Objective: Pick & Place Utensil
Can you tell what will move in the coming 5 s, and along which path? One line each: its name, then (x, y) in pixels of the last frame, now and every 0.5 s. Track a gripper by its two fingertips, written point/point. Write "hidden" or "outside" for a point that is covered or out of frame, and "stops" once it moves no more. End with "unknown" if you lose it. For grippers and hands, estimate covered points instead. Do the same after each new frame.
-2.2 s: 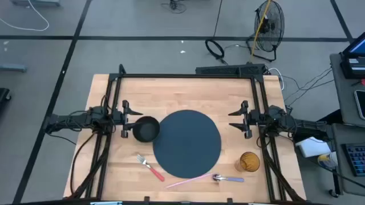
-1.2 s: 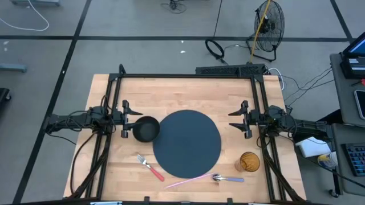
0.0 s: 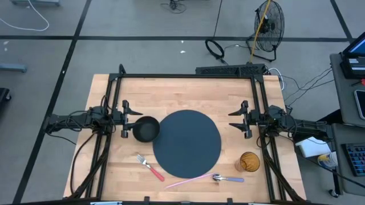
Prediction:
robot's left gripper: (143, 115)/(143, 123) (143, 115)/(143, 123) (141, 112)/(140, 119) (137, 98)/(139, 104) (138, 101)/(140, 107) (140, 105)/(140, 112) (156, 108)/(156, 116) (159, 108)/(159, 116) (156, 104)/(157, 112) (155, 108)/(156, 115) (154, 110)/(156, 117)
robot's right gripper: (227, 126)/(227, 118) (227, 126)/(227, 118) (231, 123)/(228, 117) (230, 113)/(230, 108) (233, 120)/(232, 112) (231, 118)/(230, 110) (228, 119)/(227, 111) (223, 120)/(221, 112) (219, 106)/(222, 99) (216, 111)/(218, 104) (209, 116)/(210, 108)

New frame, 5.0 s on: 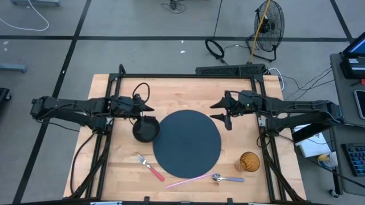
black bowl: (146, 129) (146, 129) (146, 129) (146, 129) (146, 129) (146, 131) (146, 131) (146, 131) (146, 129) (150, 127) (163, 129)
robot's left gripper: (154, 110)/(156, 117) (149, 110)/(151, 115) (144, 114)/(146, 119) (142, 116)/(145, 122) (142, 118)/(144, 122) (143, 121)/(143, 122) (143, 120)/(143, 121) (143, 120)/(143, 121) (142, 118)/(142, 118) (146, 114)/(146, 115) (161, 118)/(161, 118)

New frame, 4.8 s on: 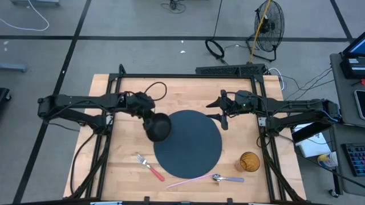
black bowl: (158, 128) (168, 132) (171, 136) (173, 136) (174, 141) (176, 143) (175, 144) (176, 145) (176, 143) stops
robot's left gripper: (157, 116)/(157, 116) (167, 122)/(167, 123) (170, 125)/(170, 125) (170, 125)/(170, 126) (171, 129)/(171, 129) (173, 130)/(173, 130) (173, 131)/(174, 131) (173, 130)/(173, 132) (173, 128)/(173, 129) stops

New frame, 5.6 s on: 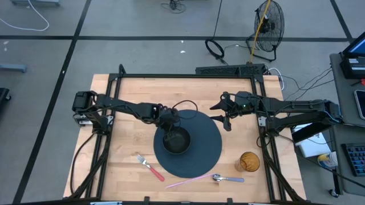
robot's left gripper: (173, 125)/(174, 127) (175, 125)/(176, 128) (171, 113)/(172, 119) (157, 125)/(157, 132) (152, 140)/(151, 147) (156, 139)/(155, 146) (154, 145)/(153, 152) (153, 152)/(152, 158) (153, 156)/(151, 163) (155, 167)/(153, 174) (153, 167)/(151, 174)
robot's right gripper: (209, 117)/(210, 109) (209, 117)/(210, 109) (209, 117)/(210, 109) (209, 117)/(209, 109) (209, 117)/(209, 109) (214, 115)/(213, 107) (232, 120)/(232, 112) (229, 117)/(230, 110) (224, 116)/(225, 109) stops

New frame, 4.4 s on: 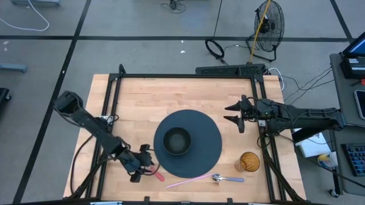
red-handled fork: (151, 167) (151, 167) (151, 167) (151, 167) (150, 167) (150, 167) (148, 167) (147, 167) (145, 166) stops
robot's left gripper: (154, 166)/(152, 172) (154, 168)/(152, 174) (154, 166)/(152, 172) (153, 165)/(151, 171) (152, 164)/(150, 170) (148, 164)/(148, 166) (144, 165)/(143, 167) (142, 165)/(141, 167) (139, 165)/(139, 167) (141, 165)/(141, 169) (145, 163)/(144, 168)

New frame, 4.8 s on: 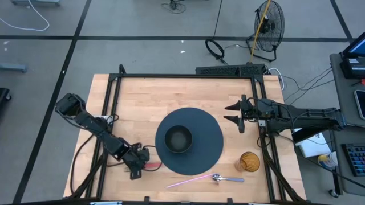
robot's left gripper: (144, 162)/(144, 167) (140, 164)/(139, 169) (138, 166)/(138, 169) (138, 168)/(138, 170) (132, 166)/(133, 172) (136, 167)/(137, 174) (133, 163)/(135, 169) (138, 161)/(139, 167) (139, 160)/(140, 167) (139, 162)/(139, 169) (141, 162)/(141, 164)

